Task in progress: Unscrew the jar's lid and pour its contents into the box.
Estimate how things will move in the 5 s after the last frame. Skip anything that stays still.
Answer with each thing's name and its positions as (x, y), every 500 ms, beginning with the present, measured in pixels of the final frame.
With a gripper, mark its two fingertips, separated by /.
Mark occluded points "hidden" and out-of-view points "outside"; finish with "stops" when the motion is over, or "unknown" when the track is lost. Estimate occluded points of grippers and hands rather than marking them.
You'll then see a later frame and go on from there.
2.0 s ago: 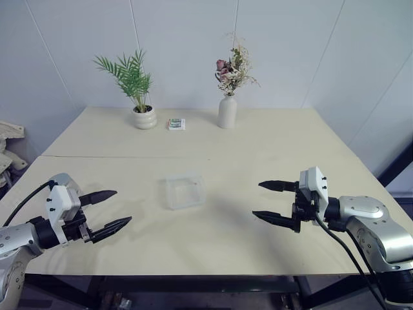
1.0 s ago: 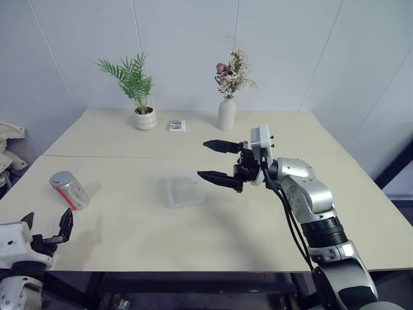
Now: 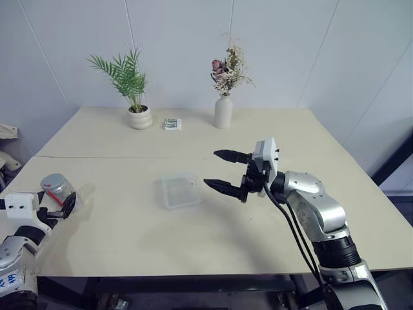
silver jar with red stripe: (63, 195) (65, 192) (82, 183) (122, 184) (163, 184) (180, 185) (181, 185) (192, 191) (197, 194) (200, 198) (193, 195)
round gray jar lid: (53, 182) (57, 180) (75, 171) (118, 171) (161, 170) (179, 170) (180, 170) (191, 176) (196, 180) (198, 182) (192, 180)
left gripper: (45, 191)/(75, 192) (50, 190)/(76, 189) (70, 181)/(92, 181) (114, 179)/(132, 184) (159, 178)/(171, 187) (177, 177)/(187, 189) (179, 178)/(188, 189) (190, 182)/(200, 195) (194, 185)/(205, 200) (198, 189)/(207, 202) (191, 186)/(201, 199)
right gripper: (214, 152)/(203, 180) (215, 152)/(204, 179) (213, 153)/(202, 178) (202, 155)/(188, 178) (191, 156)/(175, 177) (186, 159)/(170, 178) (183, 164)/(172, 179) (191, 167)/(187, 187) (196, 170)/(192, 191) (188, 169)/(188, 196) (191, 166)/(190, 194)

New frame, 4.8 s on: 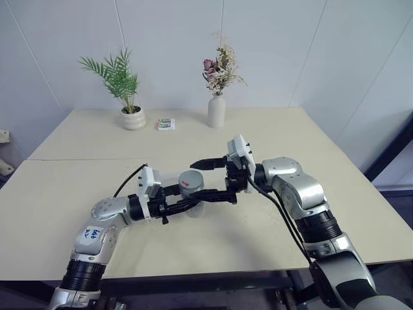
right gripper: (190, 167)/(188, 195) (194, 165)/(192, 192) (198, 163)/(195, 188) (201, 160)/(197, 186) (192, 161)/(187, 187) (187, 161)/(180, 187) (211, 158)/(205, 180) (222, 157)/(216, 177) (200, 160)/(195, 183) (191, 161)/(185, 185) (196, 162)/(191, 186)

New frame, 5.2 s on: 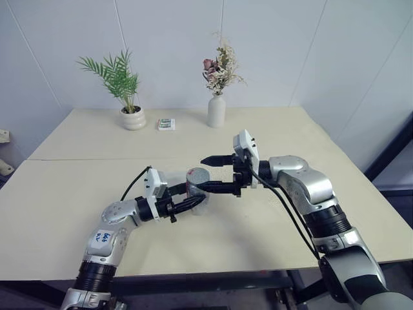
silver jar with red stripe: (199, 192) (199, 192) (199, 192) (199, 192) (199, 192) (198, 191) (194, 189) (188, 184) (181, 176) (137, 150) (131, 151)
round gray jar lid: (198, 177) (199, 177) (199, 177) (199, 176) (198, 176) (197, 175) (240, 168) (269, 182) (274, 198) (271, 198) (276, 200)
left gripper: (196, 185)/(206, 196) (196, 185)/(207, 197) (196, 185)/(207, 197) (197, 185)/(207, 196) (197, 184)/(208, 196) (196, 183)/(207, 195) (191, 181)/(202, 192) (185, 176)/(197, 187) (178, 169)/(191, 180) (134, 143)/(148, 150) (128, 143)/(141, 150)
right gripper: (200, 162)/(196, 186) (211, 161)/(208, 183) (213, 161)/(211, 183) (197, 164)/(195, 187) (194, 164)/(191, 186) (192, 166)/(190, 181) (237, 161)/(231, 171) (269, 175)/(259, 184) (278, 189)/(263, 201) (254, 159)/(245, 185) (261, 161)/(256, 191)

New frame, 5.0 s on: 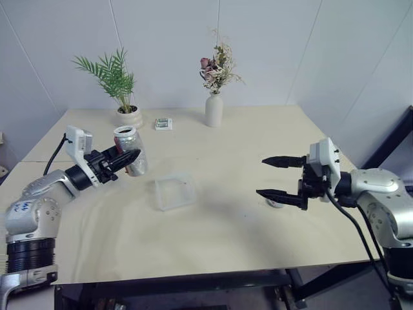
silver jar with red stripe: (131, 151) (147, 159) (150, 137) (168, 138) (164, 141) (148, 148) (138, 156) (134, 146) (141, 132) (148, 143) (118, 141)
left gripper: (128, 143)/(141, 150) (143, 151)/(157, 162) (143, 135)/(158, 129) (166, 136)/(178, 138) (162, 138)/(173, 144) (146, 139)/(158, 152) (134, 148)/(148, 157) (129, 140)/(144, 143) (137, 129)/(151, 127) (144, 138)/(159, 143) (108, 132)/(127, 139)
right gripper: (261, 161)/(256, 191) (253, 160)/(246, 189) (251, 161)/(243, 188) (248, 158)/(237, 183) (247, 156)/(235, 179) (247, 156)/(236, 179) (249, 157)/(238, 181) (249, 157)/(238, 181) (246, 154)/(235, 177) (243, 150)/(232, 172) (241, 152)/(229, 174)

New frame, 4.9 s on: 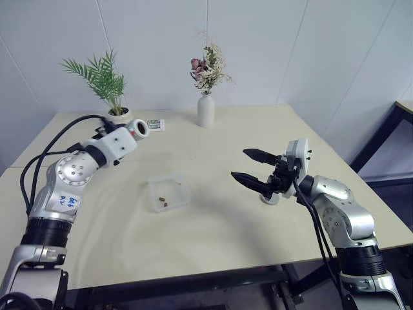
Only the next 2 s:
silver jar with red stripe: (127, 134) (83, 166) (74, 181) (72, 188) (73, 189)
left gripper: (117, 124)/(136, 134) (72, 164)/(94, 161) (62, 180)/(84, 176) (50, 191)/(80, 188) (65, 195)/(95, 210)
right gripper: (243, 151)/(231, 173) (234, 154)/(223, 177) (224, 152)/(215, 175) (220, 154)/(211, 180) (233, 163)/(228, 191)

